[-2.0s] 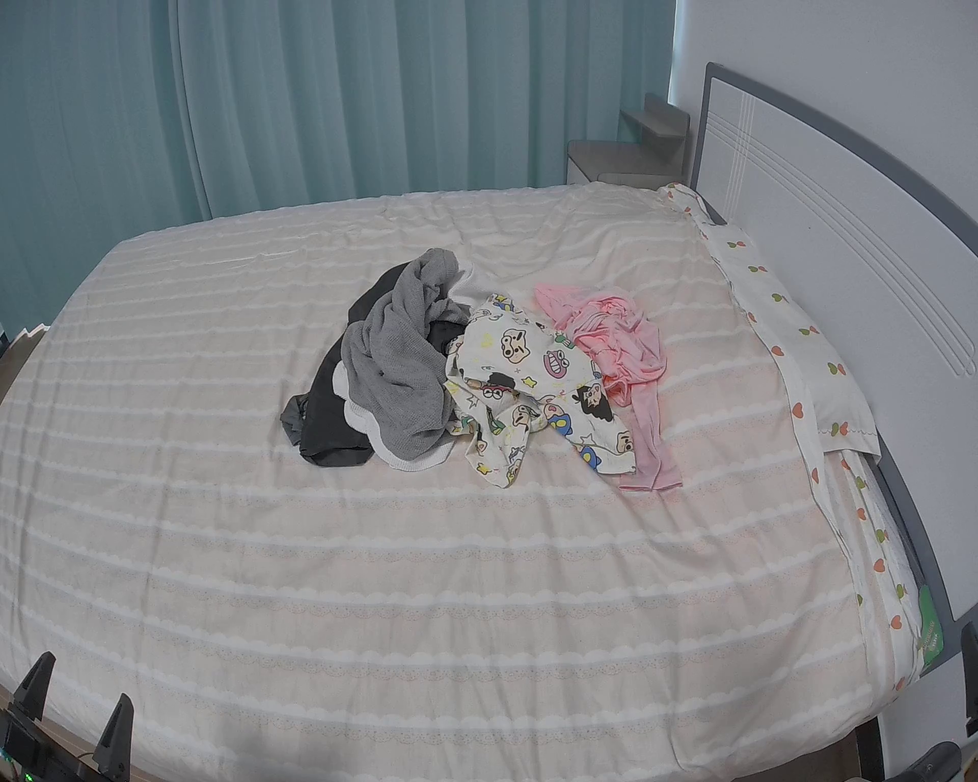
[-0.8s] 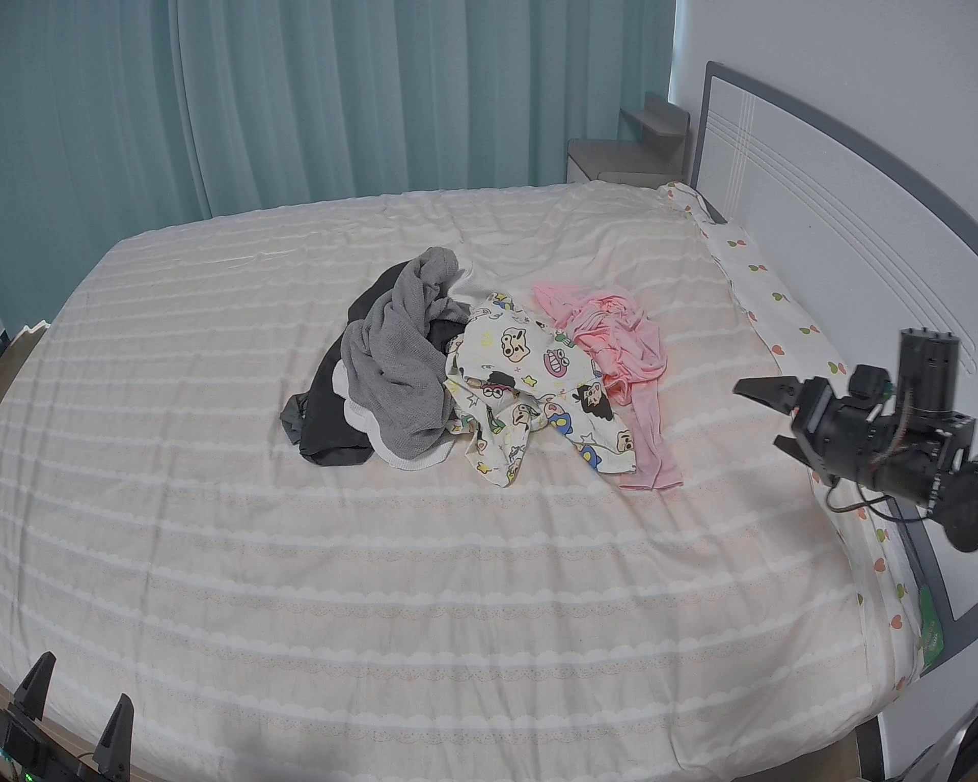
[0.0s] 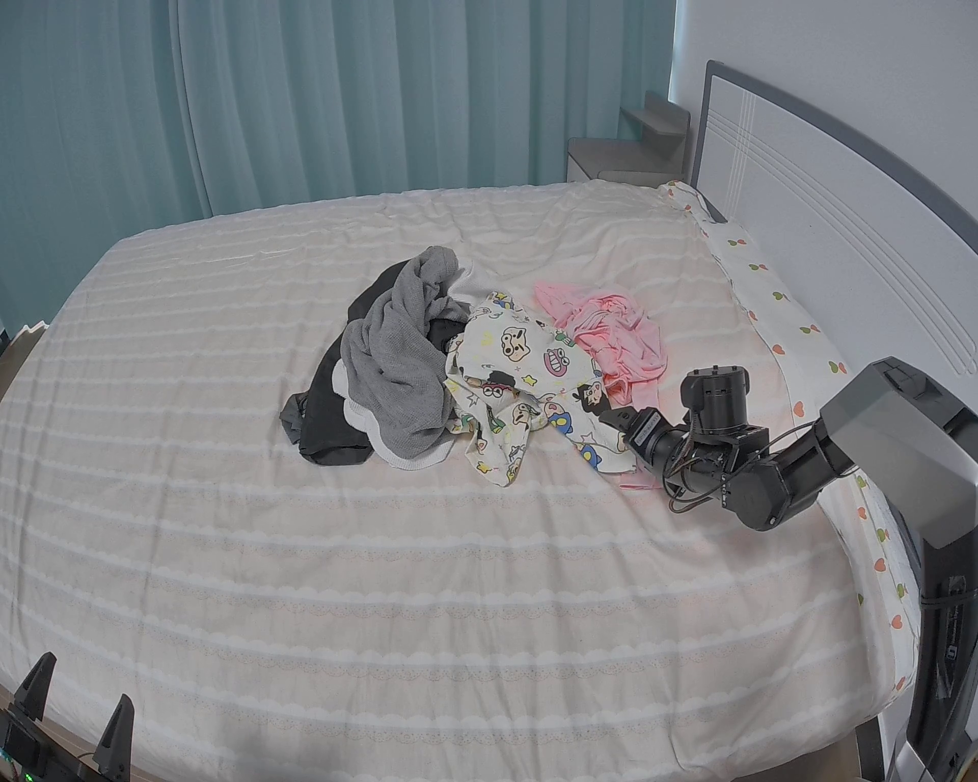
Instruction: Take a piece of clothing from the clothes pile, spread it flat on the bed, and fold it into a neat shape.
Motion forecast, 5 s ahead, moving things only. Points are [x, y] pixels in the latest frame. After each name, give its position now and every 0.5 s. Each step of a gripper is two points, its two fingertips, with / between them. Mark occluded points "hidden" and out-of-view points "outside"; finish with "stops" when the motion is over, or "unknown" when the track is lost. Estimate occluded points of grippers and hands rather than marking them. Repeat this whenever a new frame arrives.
cartoon-print pajama shirt: [529, 386] [529, 386] [528, 386] [528, 386] [528, 387] [532, 393] [546, 412] [558, 428] stops
pink garment: [616, 357] [616, 357] [616, 357] [616, 357] [616, 358] [617, 363] [624, 374] [630, 384] stops
robot's right gripper: [603, 411]/[645, 457] [601, 419]/[650, 451] [572, 418]/[624, 445] [583, 424]/[637, 447] [602, 441]/[605, 442] [618, 466]/[622, 467] [674, 520]/[677, 521] [684, 537]/[714, 539] [629, 523]/[693, 514] [620, 521]/[683, 507] [618, 521]/[682, 504]

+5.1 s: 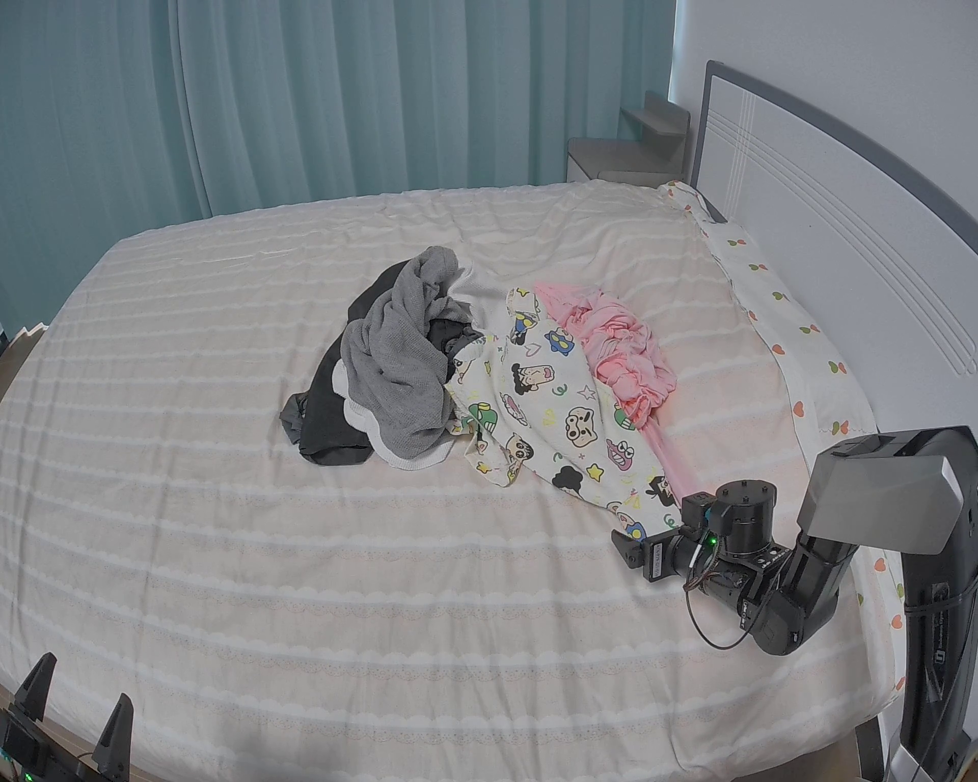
cartoon-print pajama shirt: [558, 428] [556, 428] [560, 429] [576, 435] [614, 427] [668, 397] [624, 354] [581, 312] [538, 269] [530, 281] [534, 279]
robot's left gripper: [52, 660]/[121, 700] [52, 660]/[121, 700] [52, 660]/[121, 700] [51, 660]/[121, 700] [36, 645]/[102, 690] [14, 558]/[65, 650] [205, 601]/[250, 717] [300, 531]/[367, 600] [416, 527]/[510, 568] [477, 500]/[581, 498] [506, 514]/[615, 514]
robot's right gripper: [616, 524]/[679, 507] [633, 522]/[644, 518] [650, 518]/[653, 517] [694, 494]/[697, 493] [742, 392]/[745, 392] [753, 194]/[755, 196] outside outside outside outside outside

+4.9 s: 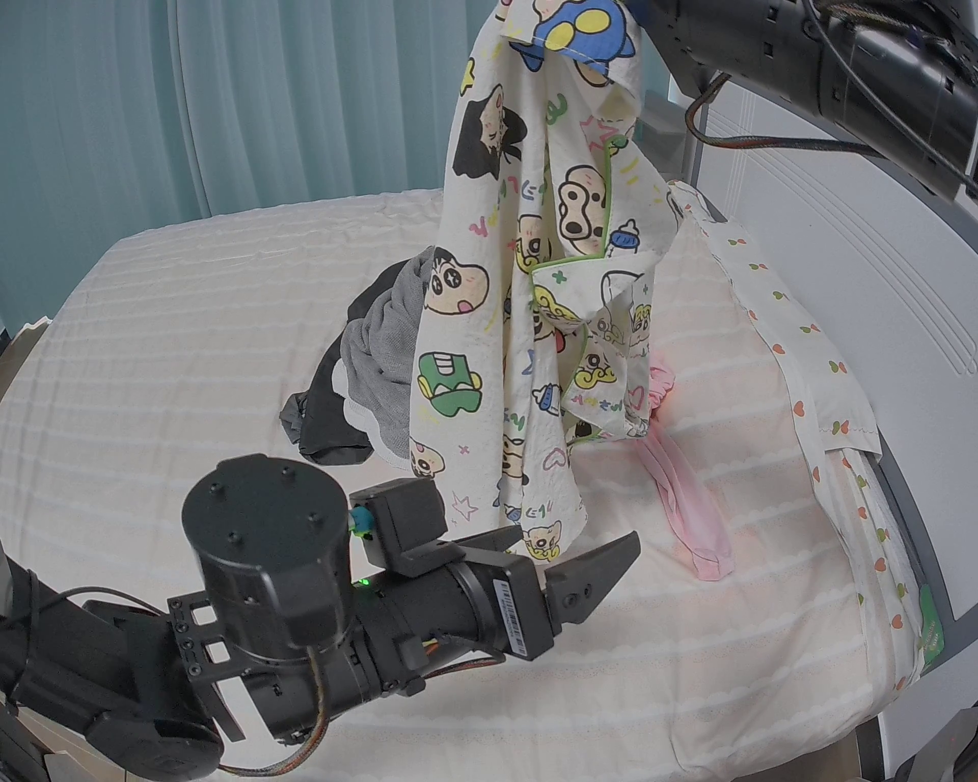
cartoon-print pajama shirt: [533, 279] [536, 279] [552, 272] [559, 270] [596, 305] [616, 374] [636, 355] [657, 336] [605, 313] [584, 305] [583, 304]
robot's left gripper: [514, 526]/[626, 530] [483, 471]/[580, 457] [496, 457]/[591, 446] [555, 453]/[559, 452] [512, 488]/[517, 488] [371, 467]/[375, 466] [223, 305]/[226, 303] [386, 551]/[390, 553] [477, 594]/[561, 635] [525, 545]/[626, 575] [513, 510]/[607, 522]
robot's right gripper: outside outside outside outside outside/[665, 2] [746, 72]/[749, 76] [793, 122]/[795, 125] [718, 41]/[721, 46] outside/[643, 0] outside/[614, 1] outside/[612, 1]

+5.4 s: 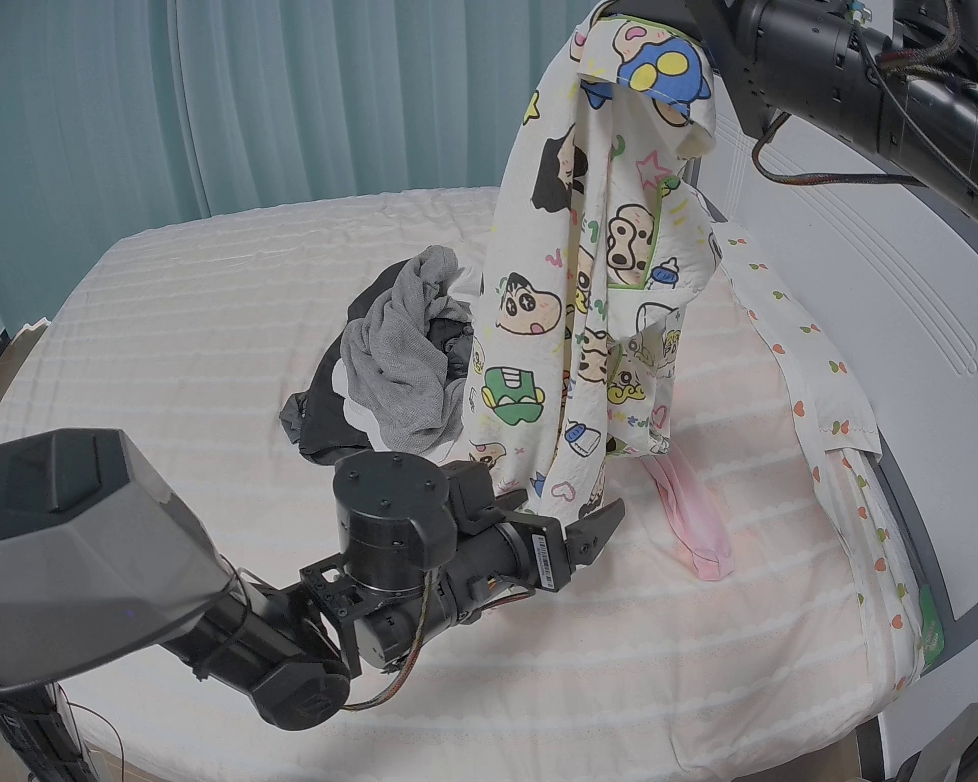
cartoon-print pajama shirt: [582, 302] [582, 305] [614, 312] [642, 374] [577, 342] [545, 338] [555, 360] [553, 358] [551, 356] [703, 415] [736, 435]
pink garment: [631, 385] [631, 385] [631, 385] [631, 385] [631, 385] [631, 382] [630, 379] hidden hidden [662, 307] [663, 314]
robot's left gripper: [521, 488]/[613, 496] [588, 503]/[593, 503] [551, 517]/[555, 518] [423, 426]/[427, 425] [271, 242]/[275, 239] [223, 222]/[226, 219] [227, 261]/[231, 258] [219, 263]/[223, 260] [213, 279]/[216, 277] [211, 284]/[214, 281] [238, 315]/[242, 314]
robot's right gripper: outside outside [680, 25]/[683, 30] [762, 89]/[765, 93] [802, 138]/[805, 142] [843, 121]/[845, 126] [865, 129]/[866, 134] [869, 136]/[870, 141] [866, 138]/[867, 143] [862, 140]/[863, 145] [858, 141]/[860, 146]

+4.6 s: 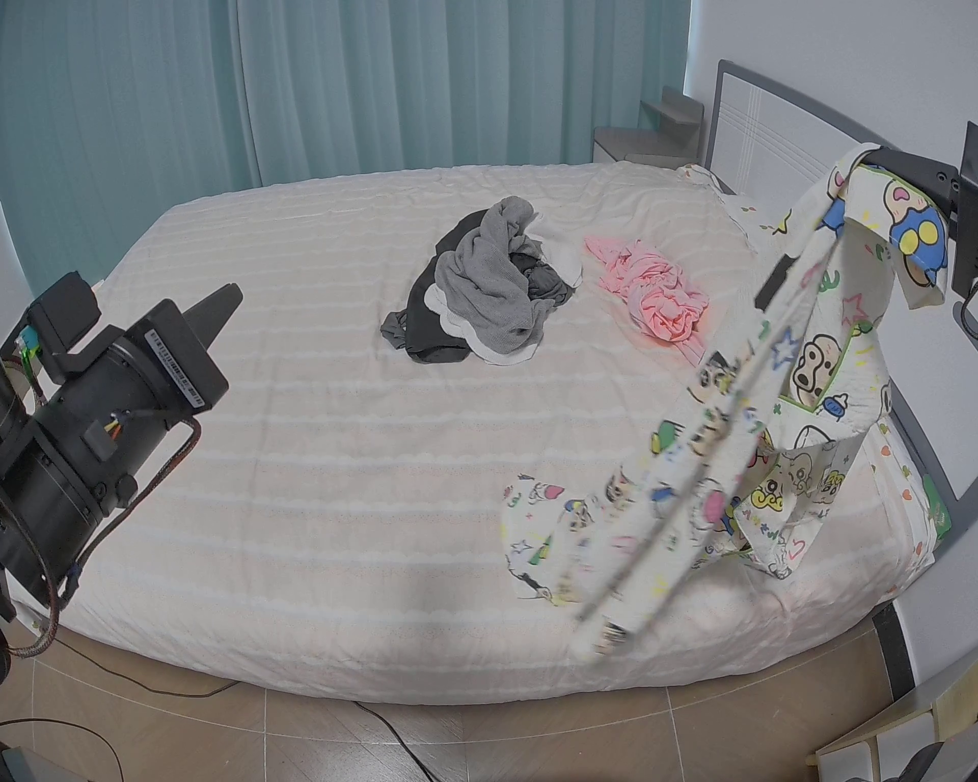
cartoon-print pajama shirt: [741, 429] [735, 436] [729, 443] [688, 411] [647, 379] [631, 371] [622, 368] [615, 367] [627, 370] [619, 402] [573, 392]
pink garment: [662, 307] [663, 315] [665, 324] [675, 333] [686, 342] stops
robot's left gripper: [216, 290]/[220, 287] [244, 325]/[248, 323] [261, 350]/[265, 348] [360, 448]/[365, 448] [450, 550]/[527, 563] [506, 544]/[589, 570] [533, 536]/[610, 562] [570, 551]/[641, 579] [569, 560]/[572, 561] [428, 466]/[431, 465] [290, 328]/[294, 326]
robot's right gripper: [862, 140]/[863, 145] [856, 139]/[857, 144] [821, 125]/[822, 130] [776, 90]/[778, 96] [689, 41]/[691, 47] [639, 49]/[642, 56] [634, 55]/[637, 61] [635, 46]/[638, 52] [667, 55]/[670, 61] [748, 121]/[750, 126] [792, 134]/[794, 139]

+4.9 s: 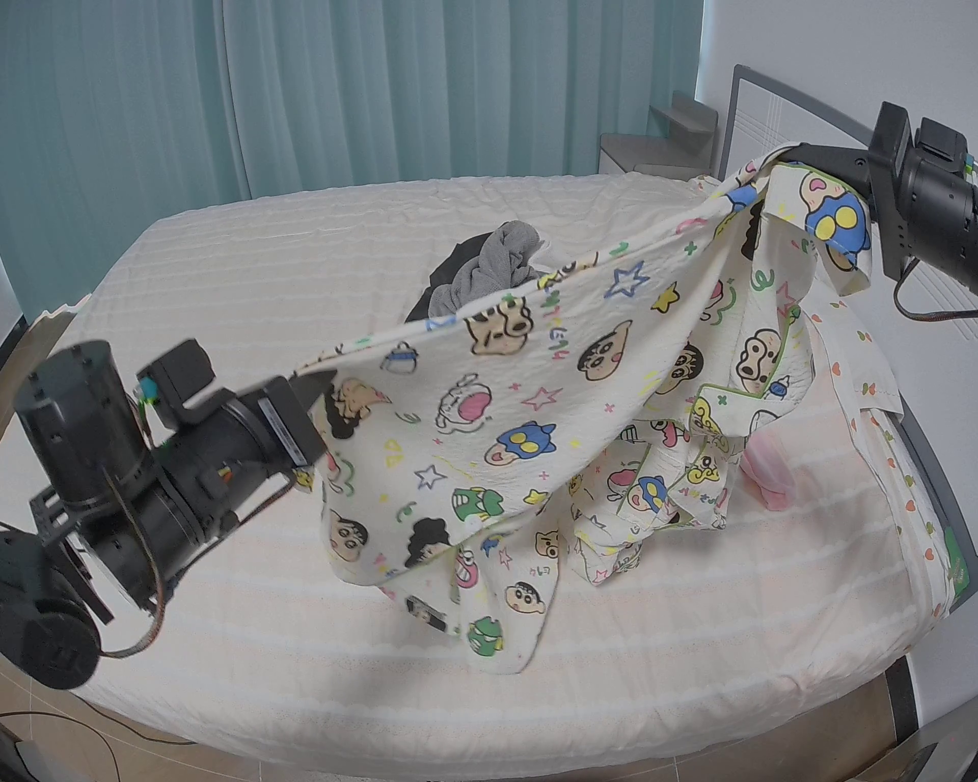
cartoon-print pajama shirt: [578, 399] [556, 367] [543, 358] [541, 362] [536, 364] [526, 369] [522, 366] [516, 360] [524, 358] [535, 356] [561, 383]
pink garment: [688, 344] [688, 344] [688, 344] [695, 344] [726, 342] [764, 342] [800, 343] [833, 344] [842, 341] [847, 338] [834, 307]
robot's left gripper: [316, 362]/[320, 360] [235, 263]/[239, 261] [225, 266]/[229, 264] [222, 270]/[226, 267] [217, 272]/[221, 270] [203, 263]/[206, 261] [192, 259]/[196, 256] [183, 253]/[187, 251] [171, 261]/[174, 259] [159, 278]/[163, 275] [132, 295]/[135, 292]
robot's right gripper: [785, 140]/[787, 145] [810, 109]/[812, 115] [809, 118]/[810, 124] [805, 121]/[806, 127] [802, 121]/[804, 127] [797, 148]/[798, 154] [798, 147]/[799, 153] [803, 138]/[804, 144] [819, 140]/[820, 146] [855, 143]/[855, 148] [913, 130]/[912, 136]

